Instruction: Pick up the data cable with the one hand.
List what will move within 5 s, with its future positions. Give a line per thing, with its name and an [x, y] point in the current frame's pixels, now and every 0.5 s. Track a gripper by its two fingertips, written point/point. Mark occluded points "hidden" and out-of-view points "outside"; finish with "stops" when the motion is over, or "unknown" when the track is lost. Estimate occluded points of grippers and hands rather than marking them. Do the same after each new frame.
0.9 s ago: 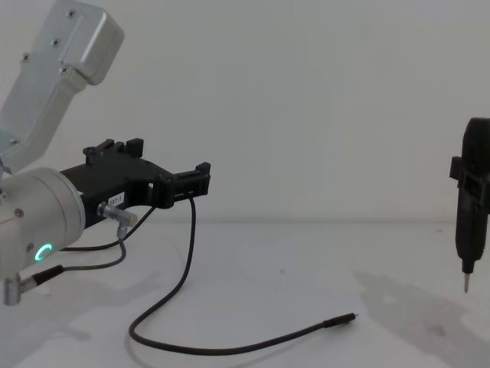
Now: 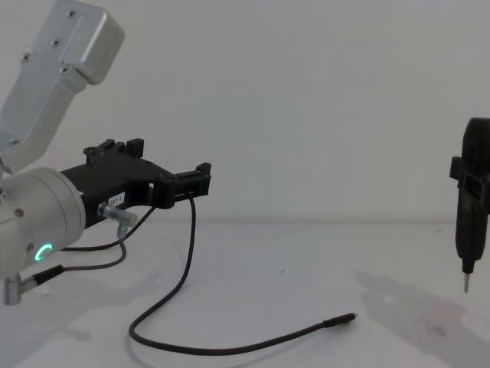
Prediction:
black data cable: [185, 290] [185, 290] [185, 290] [185, 290] [185, 290] [185, 290] [185, 290] [185, 289] [182, 287] [177, 279] [175, 275]
left gripper: [205, 168]/[138, 144] [229, 181]/[165, 150] [253, 210]/[198, 167] [268, 251]/[218, 198] [275, 291]/[228, 232] [282, 327]/[237, 263] [288, 347]/[243, 281] [289, 349]/[247, 288] [286, 341]/[255, 296] [274, 328]/[262, 307] [270, 320]/[264, 310]

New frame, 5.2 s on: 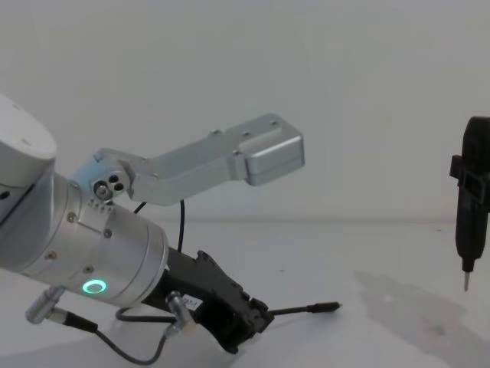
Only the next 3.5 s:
black data cable: [175, 274] [176, 248] [179, 232] [180, 223] stops
black voltage tester pen: [474, 193] [467, 153] [448, 95] [424, 68] [404, 71] [397, 78] [390, 84] [386, 86]
left gripper: [270, 318]/[264, 308] [276, 269]/[270, 259] [280, 230]/[274, 220] [281, 215]/[275, 204] [282, 210]/[276, 200] stops
right gripper: [454, 166]/[464, 169] [448, 124]/[458, 128] [433, 62]/[443, 67] [412, 30]/[422, 37] [392, 34]/[402, 41] [382, 42]/[392, 48] [375, 50]/[385, 56] [371, 53]/[381, 59]

